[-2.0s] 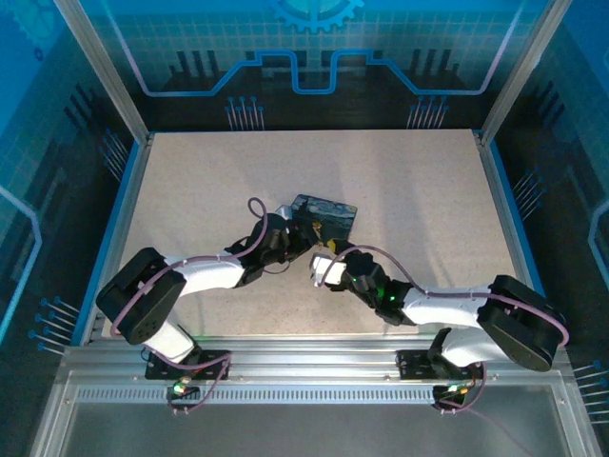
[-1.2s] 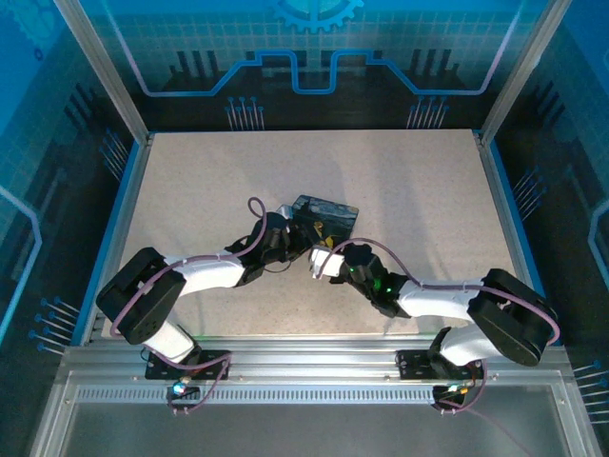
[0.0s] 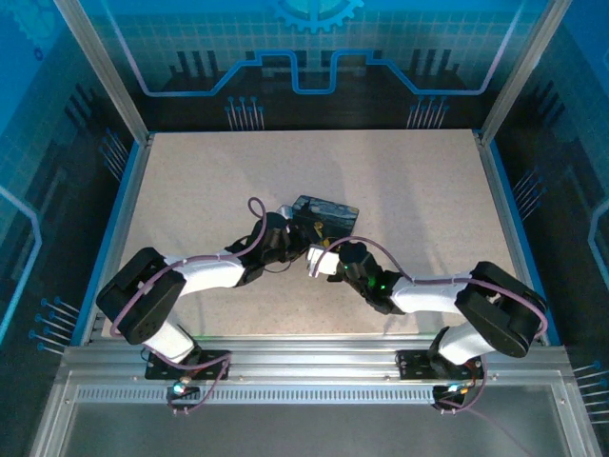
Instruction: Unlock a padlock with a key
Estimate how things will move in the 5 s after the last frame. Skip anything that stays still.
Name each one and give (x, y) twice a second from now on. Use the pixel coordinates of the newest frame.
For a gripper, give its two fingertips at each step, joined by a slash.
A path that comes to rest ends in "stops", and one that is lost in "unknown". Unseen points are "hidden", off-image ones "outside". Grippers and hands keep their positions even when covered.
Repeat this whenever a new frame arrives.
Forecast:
robot's right gripper: (324, 247)/(327, 240) (323, 246)/(327, 238) (323, 243)/(325, 239) (322, 243)/(324, 240) (321, 246)/(326, 234) (324, 249)/(328, 237) (323, 245)/(326, 236) (323, 243)/(325, 238) (324, 240)/(324, 240) (325, 246)/(329, 235) (332, 249)/(344, 233)

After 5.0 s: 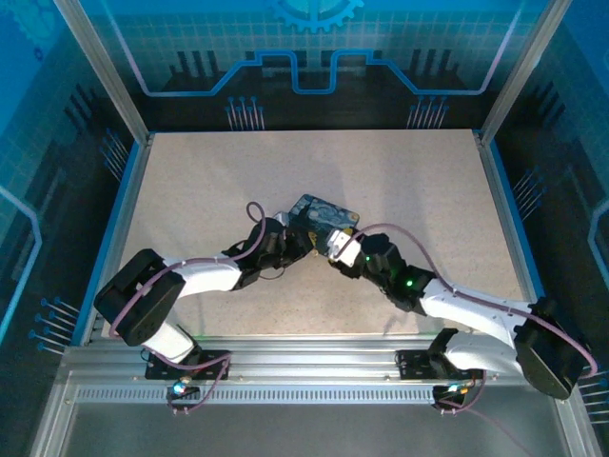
blue Starry Night tin box: (323, 226) (322, 227) (321, 228) (322, 228) (323, 228) (324, 228) (317, 226) (310, 225) (306, 225) stops
small blue padlock: (312, 244) (313, 248) (313, 251) (313, 251) (312, 251) (312, 250) (311, 251) (311, 252) (310, 253) stops
small silver key: (315, 254) (316, 258) (317, 261) (317, 261) (316, 261) (316, 262) (314, 263) (313, 263) stops
robot's left gripper: (307, 242)/(312, 239) (305, 249)/(310, 247) (307, 247)/(314, 244) (309, 245)/(316, 242) (304, 240)/(313, 237) (259, 213)/(281, 206) (281, 214)/(300, 211) (280, 220)/(297, 218) (272, 241)/(289, 239) (272, 247)/(289, 244) (267, 244)/(285, 240)
robot's right gripper: (332, 248)/(344, 232) (329, 229)/(339, 224) (328, 233)/(336, 231) (329, 232)/(336, 230) (331, 231)/(339, 228) (344, 232)/(362, 230) (335, 239)/(353, 240) (326, 224)/(344, 225) (322, 206)/(341, 205) (326, 252)/(339, 250) (316, 263)/(326, 263)

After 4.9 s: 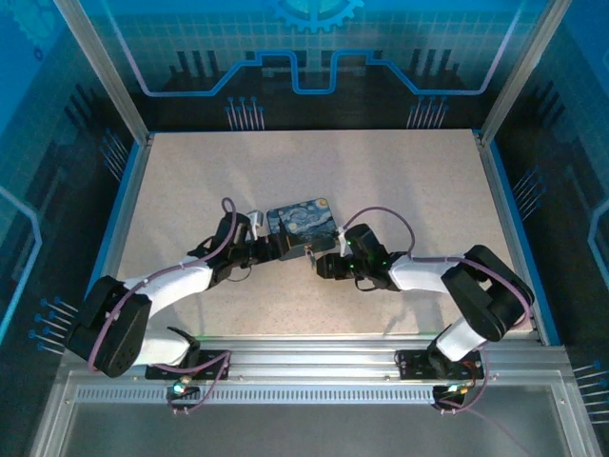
small blue padlock: (311, 257) (312, 258) (312, 259) (313, 257) (314, 256) (318, 254) (321, 250) (322, 244) (325, 240) (332, 237) (325, 254)
small silver key: (313, 268) (313, 269) (313, 270) (313, 269) (313, 267) (316, 265) (318, 260) (319, 255) (323, 250) (332, 248) (326, 264)
robot's left gripper: (269, 244)/(286, 241) (266, 244)/(284, 240) (265, 245)/(283, 240) (260, 242)/(280, 237) (266, 232)/(286, 228) (272, 236)/(292, 234) (273, 241)/(293, 239) (277, 243)/(297, 242) (278, 244)/(298, 242) (272, 243)/(293, 241) (257, 235)/(280, 231)
robot's right gripper: (317, 264)/(328, 264) (313, 263)/(322, 264) (312, 260)/(318, 260) (313, 260)/(315, 260) (316, 258)/(316, 258) (319, 257)/(319, 257) (323, 251)/(324, 251) (324, 247)/(324, 247) (325, 239)/(326, 239) (337, 236)/(337, 236) (327, 256)/(327, 256)

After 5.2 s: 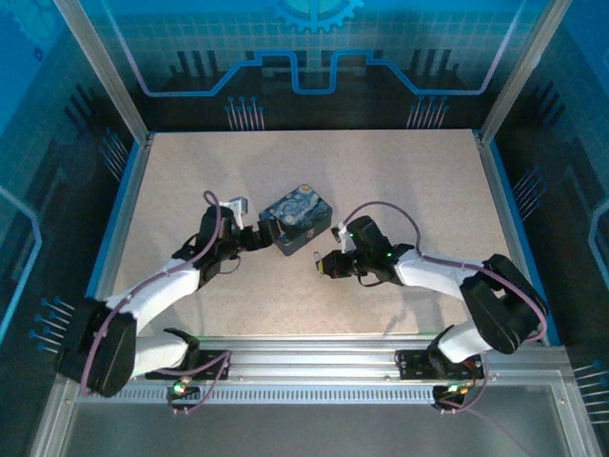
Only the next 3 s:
robot's left gripper: (250, 228)/(275, 223) (231, 228)/(259, 223) (227, 232)/(256, 227) (201, 228)/(235, 223) (181, 226)/(214, 221) (193, 221)/(225, 219) (195, 208)/(227, 207)
robot's right gripper: (322, 265)/(322, 265) (320, 272)/(320, 272) (324, 267)/(331, 268) (363, 231)/(382, 233) (401, 215)/(434, 220) (399, 217)/(432, 217) (394, 212)/(426, 211)

